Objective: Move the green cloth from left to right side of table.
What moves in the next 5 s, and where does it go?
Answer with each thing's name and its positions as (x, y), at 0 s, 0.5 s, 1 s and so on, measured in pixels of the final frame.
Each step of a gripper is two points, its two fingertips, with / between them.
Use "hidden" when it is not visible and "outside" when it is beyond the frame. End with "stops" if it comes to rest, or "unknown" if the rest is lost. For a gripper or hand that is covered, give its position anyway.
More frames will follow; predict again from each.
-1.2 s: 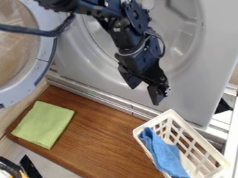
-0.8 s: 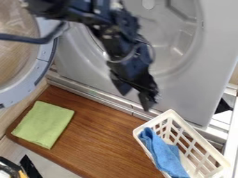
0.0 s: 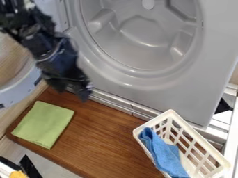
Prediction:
green cloth: (43, 124) (43, 124) (43, 124) (43, 124) (43, 124) (45, 123) (55, 122) (74, 128) (97, 130) (100, 131) (103, 132)
black robot gripper: (61, 92)/(83, 101) (44, 98)/(68, 105) (44, 103)/(69, 111) (43, 111)/(67, 118) (40, 118)/(62, 124) (41, 119)/(62, 125) (52, 118)/(72, 125) (72, 124)/(91, 133) (96, 125)/(112, 138) (98, 119)/(115, 132) (101, 114)/(118, 127)

